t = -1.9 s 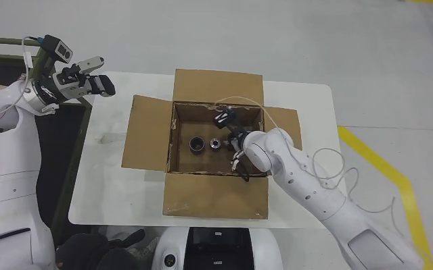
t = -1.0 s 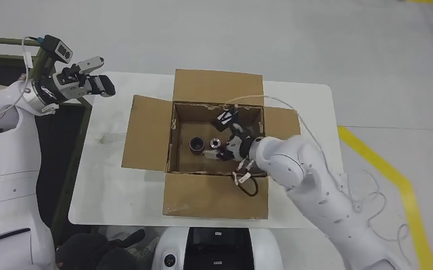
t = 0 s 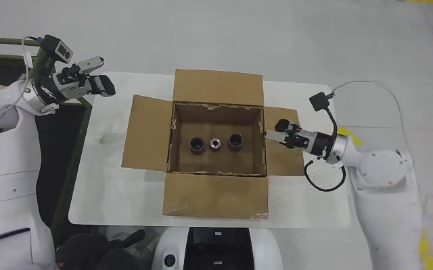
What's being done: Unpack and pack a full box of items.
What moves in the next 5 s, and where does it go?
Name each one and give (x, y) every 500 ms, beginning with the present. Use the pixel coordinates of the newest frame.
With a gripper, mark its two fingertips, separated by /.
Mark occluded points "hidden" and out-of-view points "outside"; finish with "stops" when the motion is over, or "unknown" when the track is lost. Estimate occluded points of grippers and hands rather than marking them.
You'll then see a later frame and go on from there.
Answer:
robot's right gripper: (265, 134)/(276, 126) (297, 128)/(302, 131) (300, 128)/(303, 137) (294, 133)/(296, 140) (303, 133)/(299, 135) (292, 138)/(290, 131) (256, 146)/(264, 132) (229, 153)/(247, 139) (219, 158)/(242, 142) (230, 145)/(252, 132) (275, 130)/(289, 125)

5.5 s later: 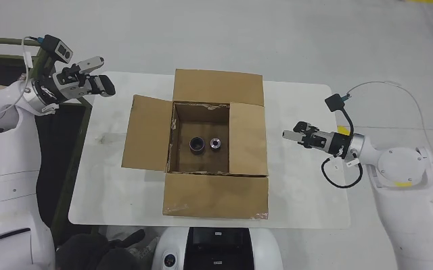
robot's left gripper: (117, 83)/(99, 59) (117, 83)/(99, 59) (121, 85)/(106, 61) (133, 103)/(133, 89) (148, 108)/(141, 96) (166, 107)/(158, 96) (186, 109)/(183, 101) (197, 119)/(203, 113) (195, 123)/(204, 118) (185, 109)/(187, 100) (162, 85)/(166, 71)

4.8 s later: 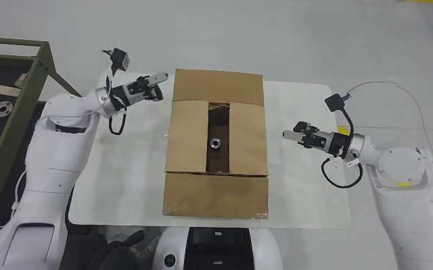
cardboard box: (216, 144) (216, 144) (216, 144) (217, 146) (217, 147) (217, 155) (216, 159) stops
robot's left gripper: (165, 89)/(166, 75) (169, 84)/(178, 69) (176, 83)/(188, 64) (181, 78)/(185, 52) (178, 78)/(168, 46) (177, 84)/(156, 46) (176, 100)/(160, 63) (177, 112)/(168, 79) (179, 115)/(176, 87) (179, 116)/(181, 97) (179, 118)/(181, 99)

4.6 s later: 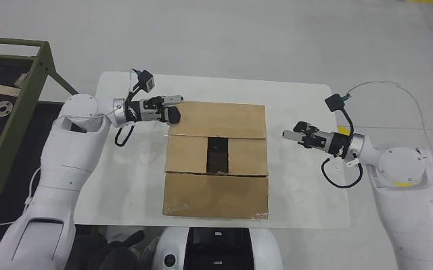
cardboard box: (216, 159) (216, 159) (216, 159) (216, 159) (216, 159) (216, 159) (216, 159) (217, 157) (217, 152) (217, 144) (217, 141)
robot's right gripper: (283, 134)/(295, 129) (283, 134)/(295, 129) (283, 134)/(295, 129) (283, 134)/(295, 129) (287, 149)/(293, 152) (278, 180)/(283, 179) (261, 195)/(268, 196) (253, 203)/(258, 201) (261, 205)/(261, 198) (268, 196)/(266, 187) (264, 178)/(262, 173)

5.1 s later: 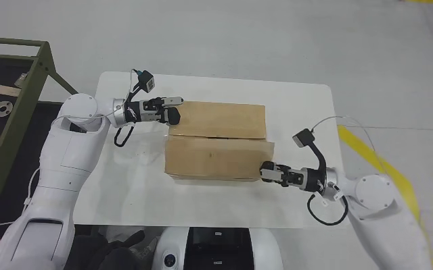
robot's left gripper: (179, 118)/(181, 99) (179, 118)/(181, 99) (179, 118)/(181, 99) (179, 118)/(181, 99) (179, 118)/(181, 99) (179, 118)/(181, 99) (179, 118)/(181, 99) (179, 118)/(181, 99) (169, 110)/(163, 92) (152, 119)/(138, 101) (142, 133)/(127, 119)
robot's right gripper: (262, 174)/(261, 170) (257, 151)/(259, 154) (257, 131)/(258, 141) (260, 123)/(260, 140) stops

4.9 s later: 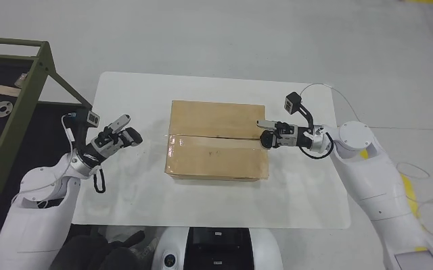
clear tape strip: (131, 138) (131, 138) (131, 138) (131, 138) (131, 138) (131, 138) (131, 138) (131, 138) (128, 137) (123, 133) (120, 124)
robot's left gripper: (142, 131)/(126, 117) (142, 133)/(127, 119) (134, 144)/(113, 128) (131, 144)/(106, 132) (133, 149)/(105, 138) (146, 150)/(122, 138) (152, 142)/(131, 128) (147, 134)/(131, 125) (138, 130)/(131, 126) (132, 129)/(127, 126) (130, 122)/(125, 120)

